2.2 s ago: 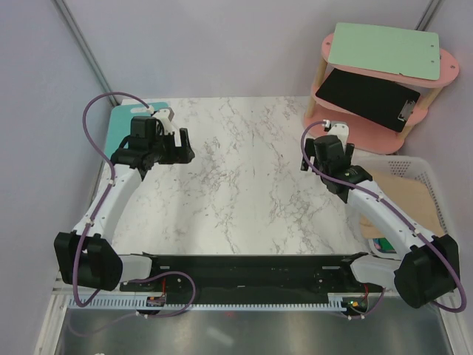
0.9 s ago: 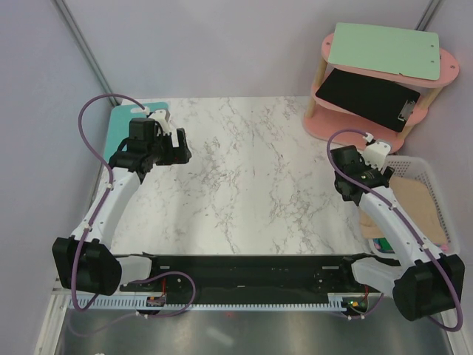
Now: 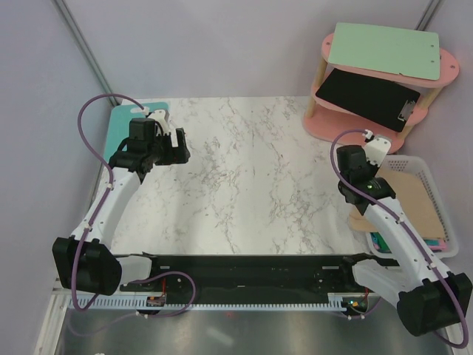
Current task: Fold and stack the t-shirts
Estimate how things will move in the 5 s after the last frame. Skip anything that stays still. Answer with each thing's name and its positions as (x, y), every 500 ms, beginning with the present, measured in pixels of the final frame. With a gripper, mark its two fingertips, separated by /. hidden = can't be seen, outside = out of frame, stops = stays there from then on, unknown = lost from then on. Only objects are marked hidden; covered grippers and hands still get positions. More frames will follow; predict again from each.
tan t-shirt: (395, 203) (343, 188) (275, 188) (244, 189) (269, 192) (276, 198) stops
robot's left gripper: (165, 155)/(189, 154) (164, 156)/(188, 154) (159, 156)/(184, 154) (154, 157)/(179, 154) (155, 158)/(180, 155) (194, 171)/(216, 171) (217, 179)/(238, 179) (228, 177)/(240, 176) (227, 175)/(227, 175) (216, 170)/(232, 168) (221, 176)/(238, 174)
robot's right gripper: (360, 173)/(360, 173) (317, 130)/(317, 130) (221, 147)/(221, 147) (248, 119)/(248, 119) (314, 151)/(314, 151) (321, 164)/(343, 167) (284, 166)/(308, 165) (262, 192)/(278, 188) (276, 187)/(276, 187) (257, 194)/(271, 190) (258, 201)/(260, 200)

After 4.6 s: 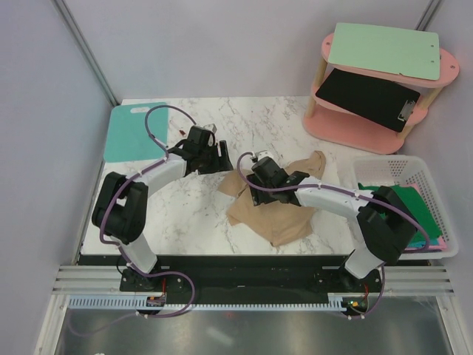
tan t-shirt: (275, 200) (275, 200) (276, 198) (264, 182) (243, 183) (246, 191) (247, 194) (247, 194) (247, 194) (249, 192) (248, 197)
robot's left gripper: (216, 171)/(233, 168) (224, 176)/(241, 174) (246, 171)/(246, 171) (217, 162)/(217, 162) (173, 161)/(173, 161) (169, 182)/(169, 182) (169, 183)/(169, 183) (169, 183)/(169, 183) (169, 184)/(169, 184) (169, 184)/(169, 184) (166, 182)/(166, 182)
robot's right gripper: (254, 199)/(268, 195) (259, 201)/(259, 201) (260, 193)/(260, 193) (288, 176)/(288, 176) (312, 192)/(312, 192) (302, 205)/(327, 211) (253, 186)/(276, 183) (251, 182)/(272, 182) (244, 175)/(263, 176) (254, 166)/(254, 166) (293, 174)/(293, 174)

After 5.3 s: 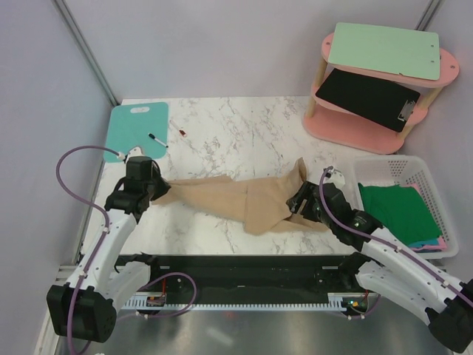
tan t-shirt: (248, 200) (248, 203) (248, 203) (248, 203) (248, 202) (248, 202) (250, 201) (258, 197) (263, 188) stops
robot's left gripper: (166, 184)/(166, 184) (167, 186)/(167, 186) (168, 186)/(168, 186) (168, 187)/(168, 187) (168, 186)/(168, 186) (164, 189)/(174, 183) (157, 181)/(177, 169) (161, 200)/(180, 188) (163, 198)/(181, 187) (171, 219)/(186, 208) (173, 213)/(187, 202)
robot's right gripper: (287, 201)/(304, 207) (272, 193)/(293, 196) (245, 205)/(265, 202) (250, 204)/(255, 203) (264, 194)/(264, 194) (293, 196)/(293, 196) (296, 165)/(296, 165) (298, 146)/(298, 146) (297, 124)/(297, 124) (298, 127)/(298, 127) (295, 130)/(295, 130)

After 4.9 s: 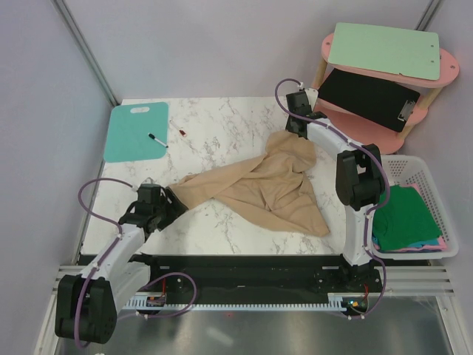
tan t-shirt: (265, 186) (265, 186) (262, 181) (266, 202) (271, 223) (253, 226) (246, 210) (245, 198) (244, 208) (244, 213) (243, 215)
robot's left gripper: (172, 219)/(186, 208) (183, 203)/(183, 203) (170, 167)/(170, 167) (135, 165)/(135, 165) (90, 200)/(90, 200) (159, 163)/(159, 163) (175, 154)/(175, 154) (169, 145)/(169, 145) (164, 157)/(164, 157) (166, 168)/(166, 168) (162, 175)/(169, 170)
robot's right gripper: (295, 127)/(295, 127) (296, 129)/(296, 129) (308, 118)/(308, 118) (352, 129)/(352, 129) (433, 160)/(433, 160) (318, 118)/(318, 118) (291, 115)/(291, 115) (295, 104)/(295, 104) (303, 143)/(303, 143) (306, 180)/(306, 180) (298, 195)/(299, 195)

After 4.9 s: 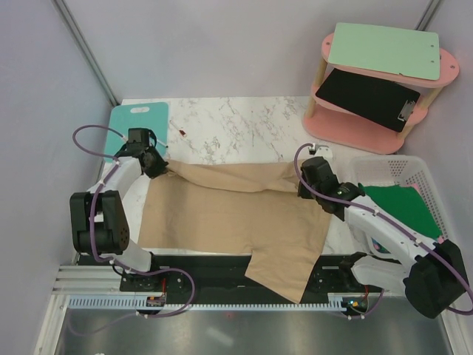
tan t-shirt: (243, 214) (243, 215) (243, 215) (243, 215) (243, 215) (243, 215) (244, 214) (246, 208) (249, 201) stops
robot's left gripper: (166, 170)/(166, 170) (153, 173)/(171, 158) (155, 176)/(173, 161) (156, 175)/(174, 161) (156, 177)/(174, 162) (157, 180)/(175, 165) (156, 193)/(173, 179) (155, 186)/(171, 172) (160, 186)/(173, 177) (162, 176)/(174, 167) (163, 173)/(171, 167)
robot's right gripper: (301, 187)/(301, 187) (289, 198)/(313, 199) (284, 192)/(300, 191) (289, 189)/(289, 189) (274, 196)/(274, 196) (270, 204)/(270, 204) (280, 179)/(280, 179) (284, 158)/(284, 158) (288, 156)/(288, 156) stops

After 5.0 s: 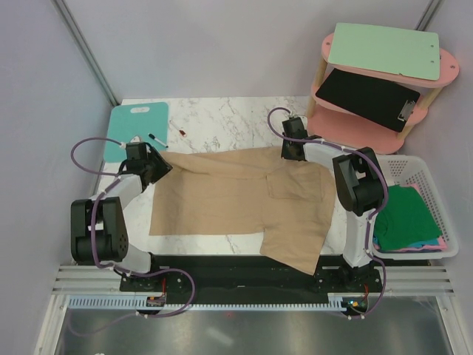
robot's left gripper: (163, 173)/(171, 166) (165, 172)/(173, 166) (169, 163)/(171, 161) (167, 162)/(171, 160) (163, 164)/(174, 156) (169, 157)/(174, 153) (171, 157)/(171, 157) (162, 165)/(162, 165) (156, 175)/(158, 173) (149, 180)/(167, 165) (159, 204)/(176, 190)
robot's right gripper: (288, 156)/(288, 156) (288, 156)/(288, 156) (288, 156)/(288, 156) (288, 156)/(288, 156) (288, 156)/(288, 156) (288, 156)/(288, 156) (287, 156)/(287, 156) (287, 156)/(287, 156) (287, 156)/(287, 156) (289, 156)/(296, 156) (292, 173)/(299, 174)

